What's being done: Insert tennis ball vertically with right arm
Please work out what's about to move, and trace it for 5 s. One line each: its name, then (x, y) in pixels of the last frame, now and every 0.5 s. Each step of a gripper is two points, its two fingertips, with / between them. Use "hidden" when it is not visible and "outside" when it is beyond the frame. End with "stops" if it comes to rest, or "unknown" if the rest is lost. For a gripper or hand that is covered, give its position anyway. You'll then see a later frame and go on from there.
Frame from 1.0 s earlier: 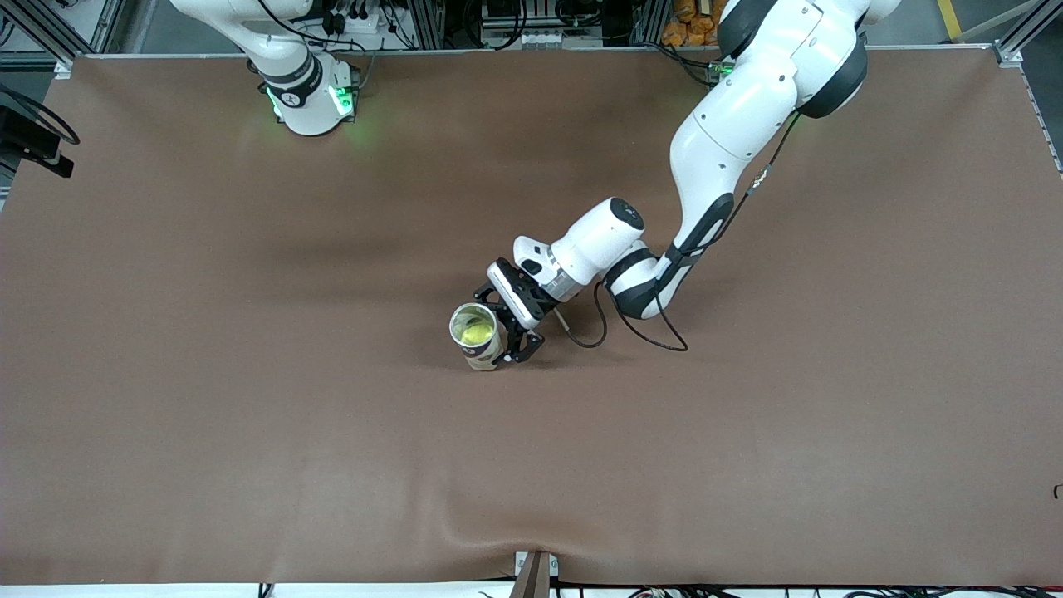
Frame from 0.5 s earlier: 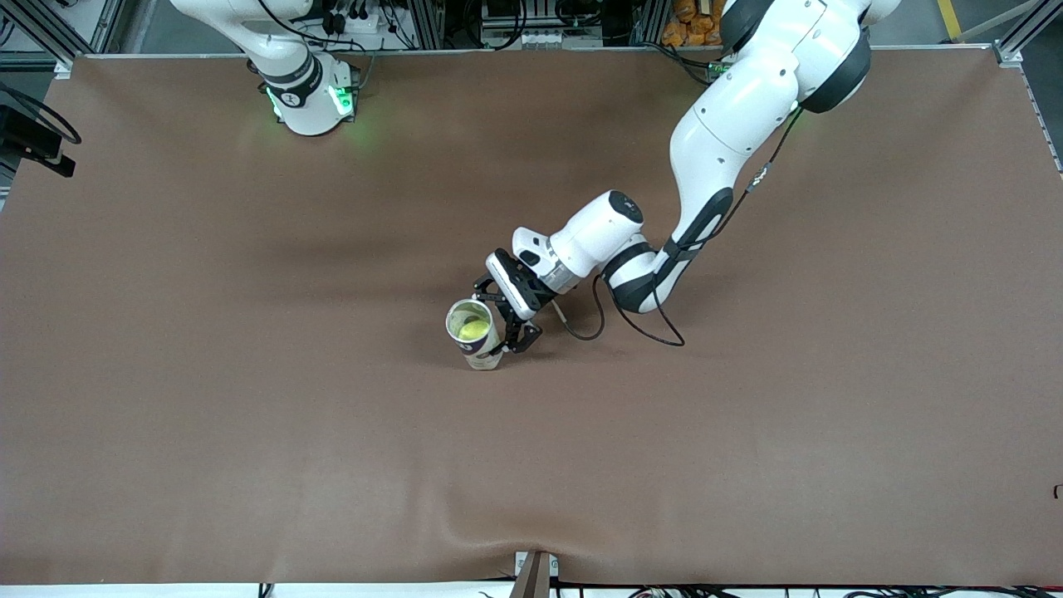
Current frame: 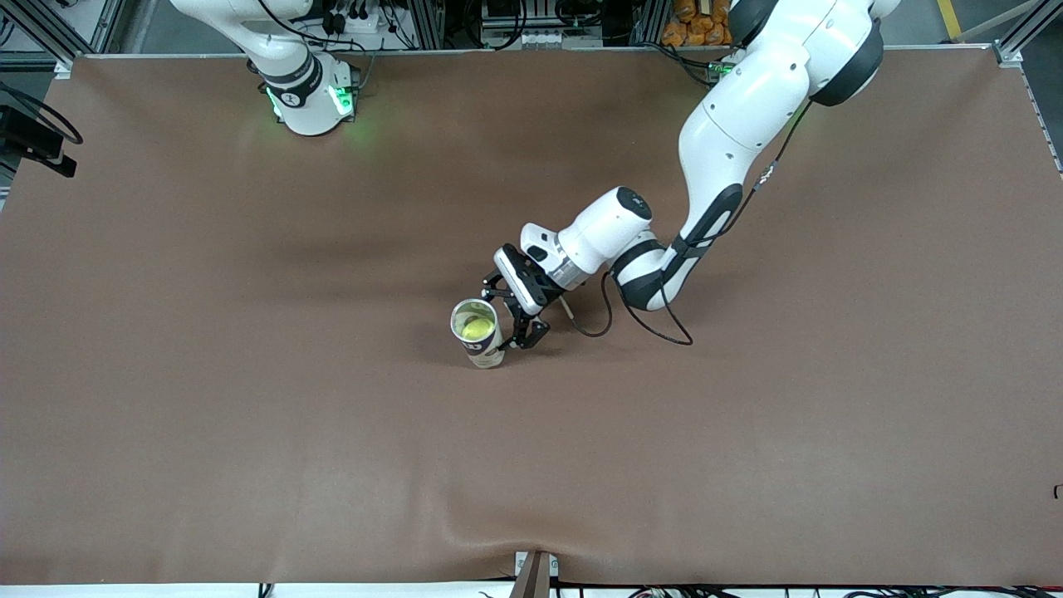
robot's left gripper: (476, 310)/(499, 349) (500, 318)/(521, 357) (546, 322)/(566, 361) (578, 358)/(609, 396) (599, 414)/(643, 447) (598, 434)/(650, 458) (685, 396)/(746, 409) (820, 308)/(895, 303) (902, 218)/(978, 205) (910, 166)/(983, 152) (879, 160)/(950, 150)

